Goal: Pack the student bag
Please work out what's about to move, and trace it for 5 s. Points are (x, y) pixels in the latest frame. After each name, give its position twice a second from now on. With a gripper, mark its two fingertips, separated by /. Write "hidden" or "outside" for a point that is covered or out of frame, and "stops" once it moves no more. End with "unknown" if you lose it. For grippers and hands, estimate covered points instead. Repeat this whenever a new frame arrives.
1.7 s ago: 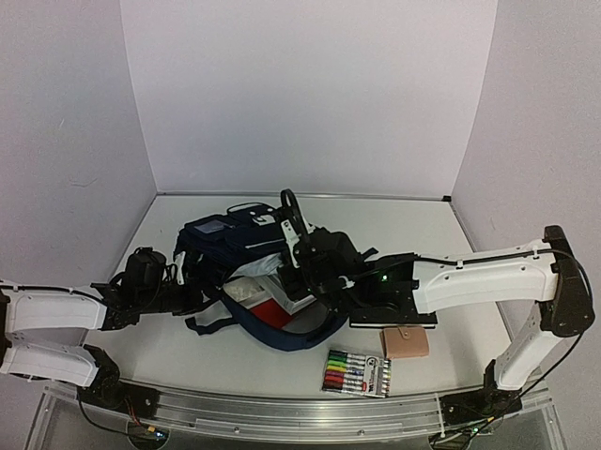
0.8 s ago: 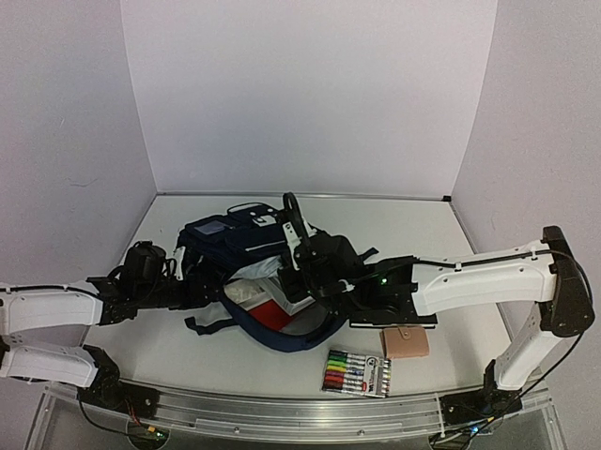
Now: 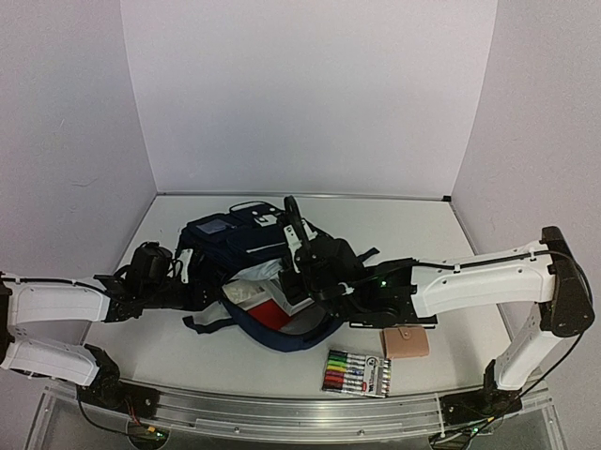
left gripper: (222, 294)/(221, 298) (225, 299)/(223, 302) (231, 304)/(229, 307) (239, 308)/(237, 312) (240, 308)/(238, 313) (238, 311)/(237, 315) (235, 311)/(233, 317) (235, 308)/(233, 314) (236, 306)/(234, 311) (241, 307)/(239, 312) (247, 308)/(245, 313)

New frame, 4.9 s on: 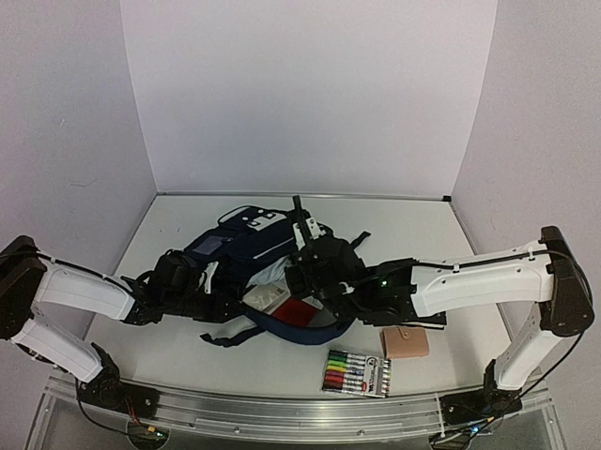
navy backpack: (269, 273) (271, 270) (274, 267) (277, 262) (279, 262) (280, 262) (268, 258) (253, 253) stops
left gripper: (245, 307)/(243, 312) (256, 312)/(254, 317) (267, 317)/(264, 323) (279, 300)/(275, 309) (247, 282)/(240, 299) (224, 267)/(216, 288) (211, 265)/(205, 282) (195, 266)/(191, 280) stops
right gripper: (287, 256)/(289, 261) (290, 258)/(292, 263) (293, 261)/(295, 265) (293, 281)/(295, 289) (305, 292)/(307, 305) (314, 298)/(317, 315) (296, 286)/(298, 305) (273, 274)/(274, 295) (239, 289)/(241, 306) (225, 300)/(227, 315) (220, 297)/(224, 306)

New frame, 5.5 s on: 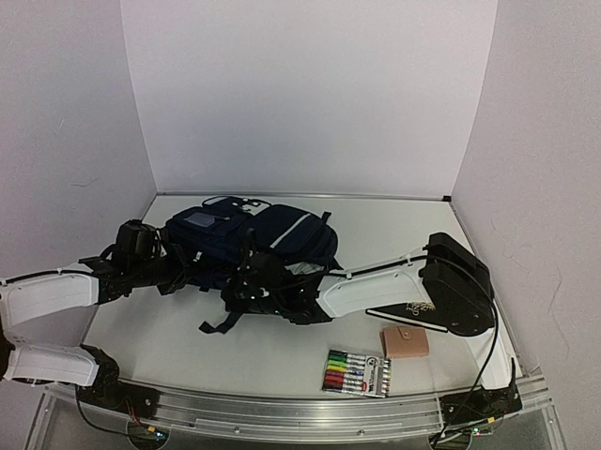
navy backpack: (251, 252) (248, 253) (248, 252) (250, 251) (250, 251) (250, 251) (250, 250) (244, 250) (235, 250) stops
left gripper: (194, 264)/(191, 277) (189, 264)/(185, 276) (190, 263)/(187, 273) (194, 261)/(191, 268) (194, 260)/(192, 267) (194, 258)/(192, 266) (194, 258)/(192, 265) (187, 259)/(185, 266) (178, 260)/(176, 267) (171, 252)/(169, 259) (191, 255)/(189, 265)
right gripper: (224, 290)/(226, 296) (231, 292)/(233, 298) (229, 290)/(231, 297) (222, 286)/(226, 295) (222, 284)/(225, 293) (223, 281)/(226, 290) (225, 282)/(227, 289) (237, 286)/(239, 292) (254, 290)/(256, 295) (263, 290)/(264, 295) (271, 292)/(272, 296)

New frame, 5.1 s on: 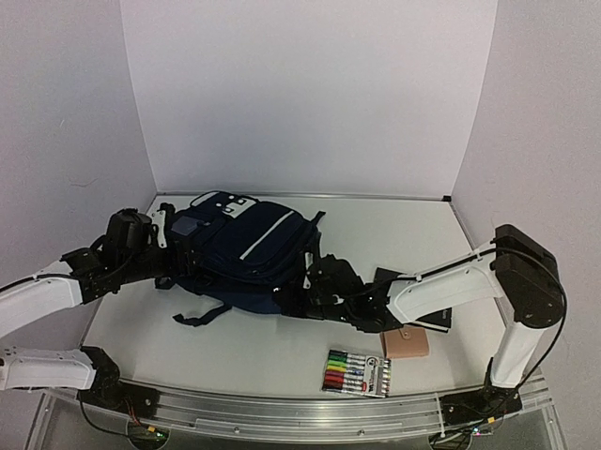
navy backpack: (236, 251) (236, 252) (236, 252) (241, 251) (244, 251) (244, 252) (244, 252) (246, 254) (248, 256) stops
left gripper: (199, 257)/(197, 268) (246, 296)/(243, 305) (266, 299)/(262, 305) (260, 300)/(256, 307) (265, 295)/(261, 302) (274, 292)/(269, 299) (272, 297)/(265, 308) (265, 292)/(258, 304) (257, 287)/(251, 299) (256, 282)/(251, 294) (270, 277)/(264, 287)
right gripper: (273, 292)/(274, 297) (276, 292)/(277, 297) (277, 292)/(278, 297) (291, 285)/(292, 289) (300, 280)/(301, 285) (298, 283)/(299, 286) (297, 283)/(298, 287) (307, 276)/(308, 280) (318, 268)/(320, 272) (326, 264)/(328, 268) (325, 267)/(327, 270)

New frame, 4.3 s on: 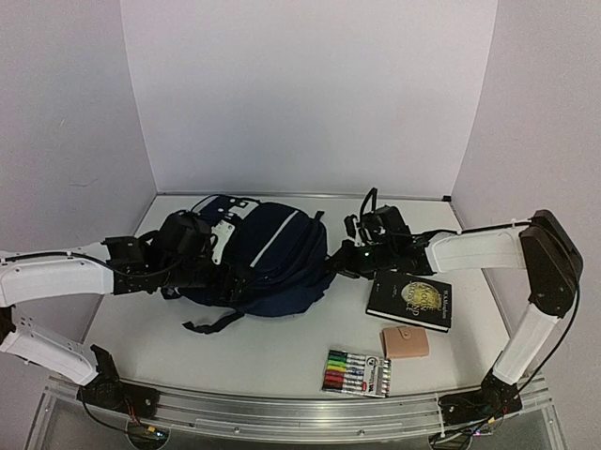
navy backpack: (250, 258) (248, 260) (247, 262) (246, 265) (244, 269) (243, 271) (245, 272) (252, 273) (244, 275) (236, 277) (212, 282)
left gripper: (252, 284)/(246, 296) (265, 279)/(260, 289) (279, 273)/(274, 282) (287, 271)/(281, 279) (277, 281)/(271, 288) (274, 288)/(269, 294) (300, 277)/(294, 284) (334, 268)/(327, 278) (306, 273)/(300, 280) (280, 277)/(274, 282) (255, 279)/(249, 284)
right gripper: (326, 263)/(328, 267) (325, 266)/(327, 270) (325, 268)/(326, 272) (324, 269)/(325, 273) (321, 264)/(323, 267) (320, 259)/(322, 263) (327, 260)/(329, 264) (339, 260)/(341, 264) (341, 248)/(342, 252) (343, 237)/(343, 241) (305, 277)/(306, 281)

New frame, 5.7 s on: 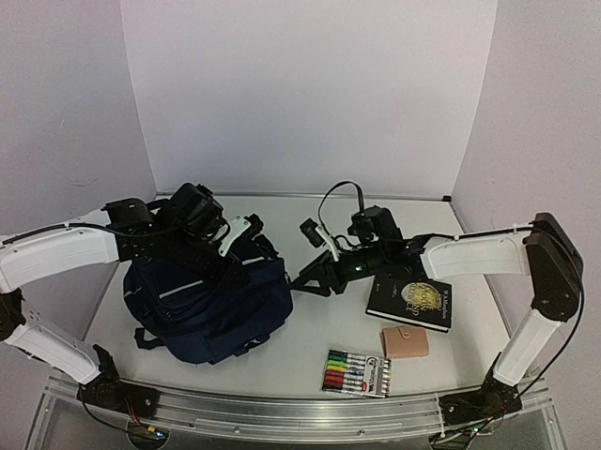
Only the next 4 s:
navy backpack: (207, 284) (207, 285) (207, 285) (217, 284) (241, 279) (234, 273) (228, 267) stops
left gripper: (248, 280)/(242, 286) (248, 280)/(243, 286) (249, 280)/(243, 286) (266, 279)/(260, 284) (295, 275)/(290, 280) (262, 272)/(257, 280) (228, 269)/(224, 280) (195, 292)/(181, 316) (192, 298)/(175, 326)
right gripper: (290, 284)/(291, 288) (286, 284)/(287, 288) (283, 280)/(284, 285) (302, 270)/(303, 274) (337, 253)/(338, 256) (314, 276)/(316, 280) (292, 298)/(294, 304) (275, 311)/(276, 323) (271, 309)/(273, 320)

